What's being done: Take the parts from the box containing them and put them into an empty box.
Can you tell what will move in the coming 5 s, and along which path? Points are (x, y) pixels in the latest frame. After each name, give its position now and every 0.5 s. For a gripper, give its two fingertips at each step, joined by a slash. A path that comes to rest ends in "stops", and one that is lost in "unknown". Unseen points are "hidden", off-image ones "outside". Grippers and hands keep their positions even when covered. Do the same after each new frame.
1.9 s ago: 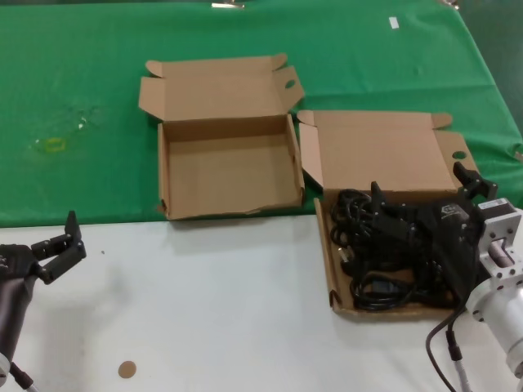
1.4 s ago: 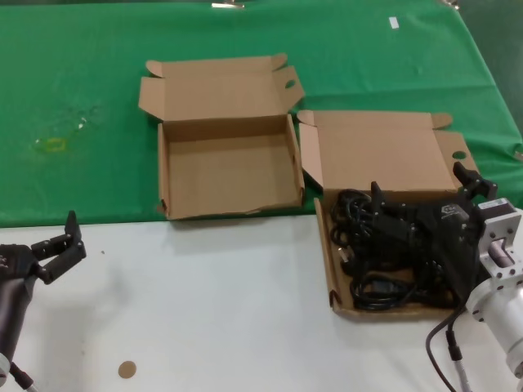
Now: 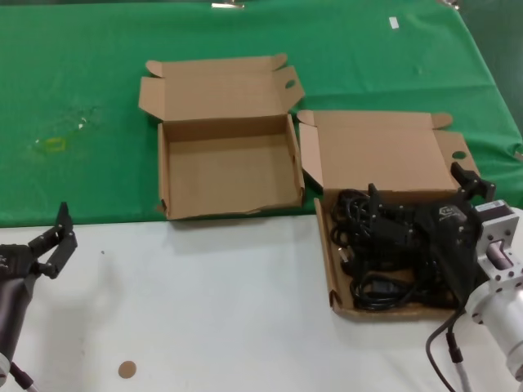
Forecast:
bundled black power cord: (390, 226) (390, 226) (390, 226) (390, 226) (390, 226) (390, 226) (390, 225) (391, 220) (366, 183) (279, 152) (239, 141)
robot's left gripper: outside/(65, 208) (9, 207)/(52, 204) (25, 203)/(38, 202) stops
robot's right gripper: (376, 190)/(455, 169) (380, 201)/(457, 169) (401, 244)/(465, 193) (411, 272)/(462, 212) (404, 275)/(444, 218) (404, 266)/(433, 224) (407, 253)/(421, 232) (410, 238)/(418, 226) (377, 193)/(385, 180) (291, 162)/(298, 148) (245, 149)/(251, 136)

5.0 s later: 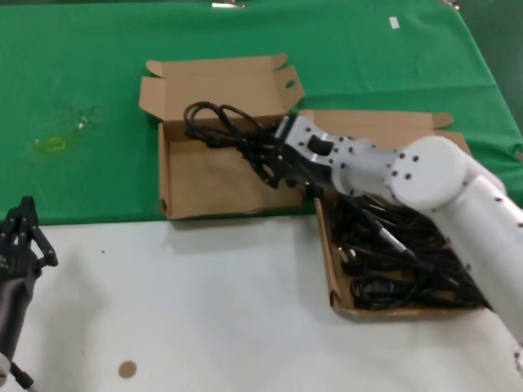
bundled black power cord: (239, 141) (229, 146) (225, 152) (226, 158) stops
robot's left gripper: (29, 203)/(34, 202) (29, 203)/(34, 202) (29, 203)/(34, 202) (29, 203)/(34, 202) (27, 203)/(36, 202) (19, 204)/(43, 203) (0, 210)/(59, 206) outside/(70, 210) outside/(74, 213) stops
robot's right gripper: (245, 149)/(251, 136) (234, 153)/(239, 141) (231, 155)/(237, 141) (232, 156)/(246, 126) (231, 164)/(256, 115) (239, 174)/(281, 120) (260, 178)/(315, 131) (293, 180)/(357, 143) (334, 184)/(406, 157) (369, 187)/(447, 168) (370, 187)/(447, 168)

